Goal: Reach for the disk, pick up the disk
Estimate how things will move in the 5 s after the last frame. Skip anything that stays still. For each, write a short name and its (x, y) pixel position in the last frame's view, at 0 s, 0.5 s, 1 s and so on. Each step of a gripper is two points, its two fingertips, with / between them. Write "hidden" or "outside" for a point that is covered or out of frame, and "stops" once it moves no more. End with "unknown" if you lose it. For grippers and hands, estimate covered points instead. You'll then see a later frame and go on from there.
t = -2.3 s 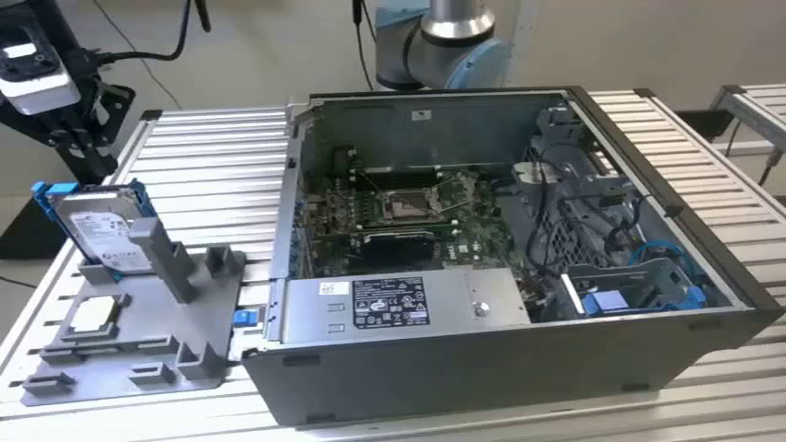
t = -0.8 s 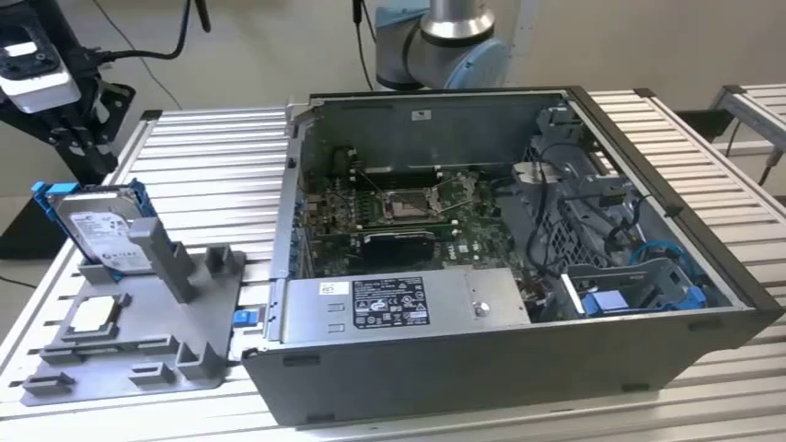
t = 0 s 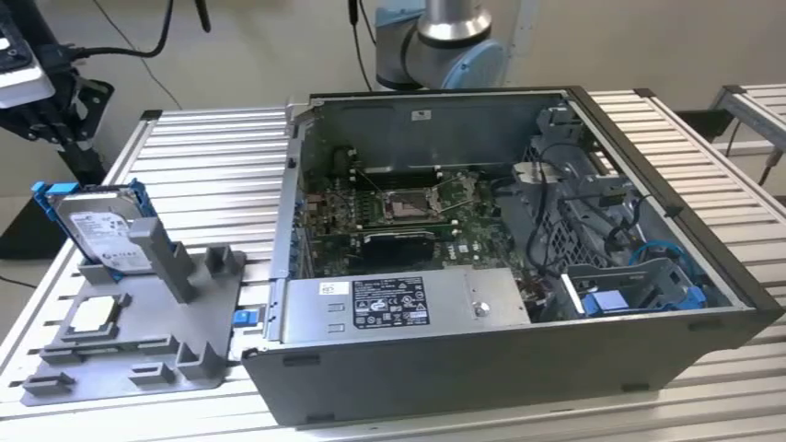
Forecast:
black robot gripper: (83, 174)/(93, 171) (64, 177)/(74, 173) (46, 179)/(55, 175) (36, 179)/(45, 176) (36, 179)/(45, 176) (37, 178)/(47, 174) stops

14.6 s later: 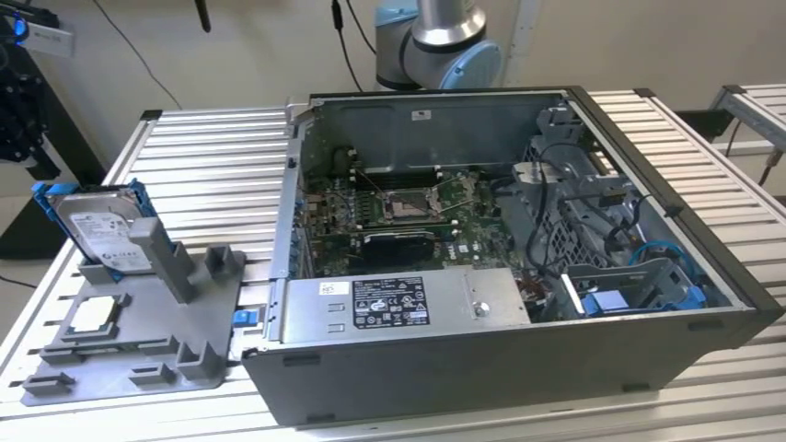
black robot gripper: (48, 177)/(53, 172) (47, 179)/(54, 171) (41, 184)/(57, 166) (36, 188)/(60, 161) (34, 190)/(61, 160) (37, 193)/(63, 162) (41, 197)/(66, 166) (45, 201)/(68, 169) (51, 206)/(73, 174) (56, 211)/(77, 179) (58, 213)/(79, 181)

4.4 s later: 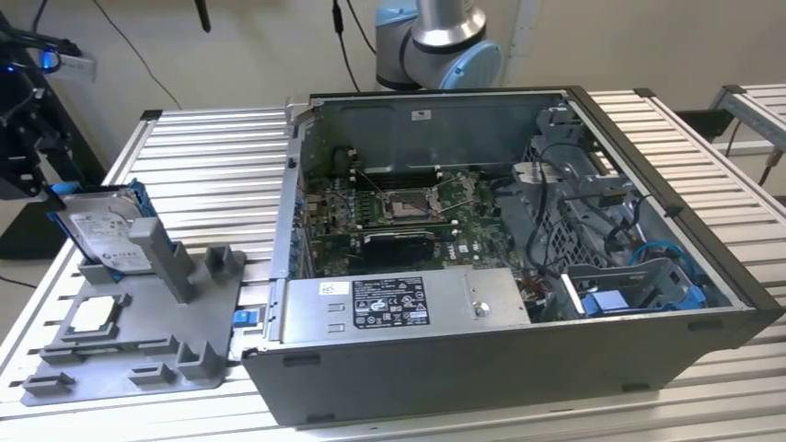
black robot gripper: (55, 210)/(76, 178) (58, 213)/(79, 180) (60, 216)/(81, 183) (63, 219)/(83, 185) (65, 221)/(86, 188) (67, 223)/(88, 190) (71, 227)/(92, 194) (76, 232)/(96, 199) (79, 233)/(99, 203) (82, 234)/(99, 207) (86, 234)/(100, 210)

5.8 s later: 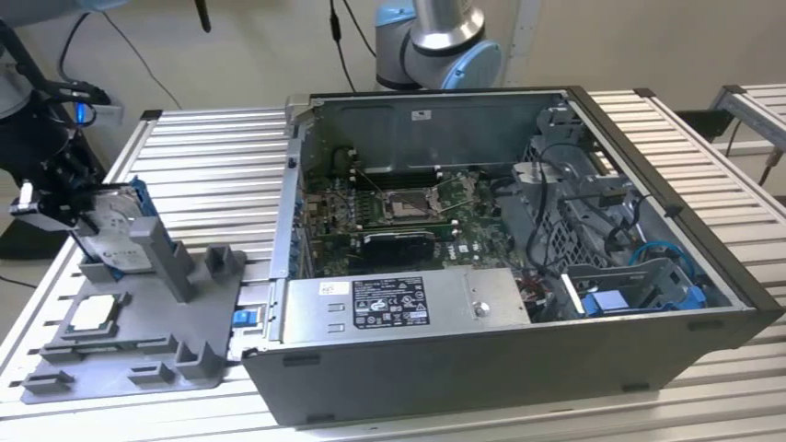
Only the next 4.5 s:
grey parts holder tray: (139, 322) (143, 314) (147, 307) (147, 307) (148, 306) (149, 306) (149, 304) stops

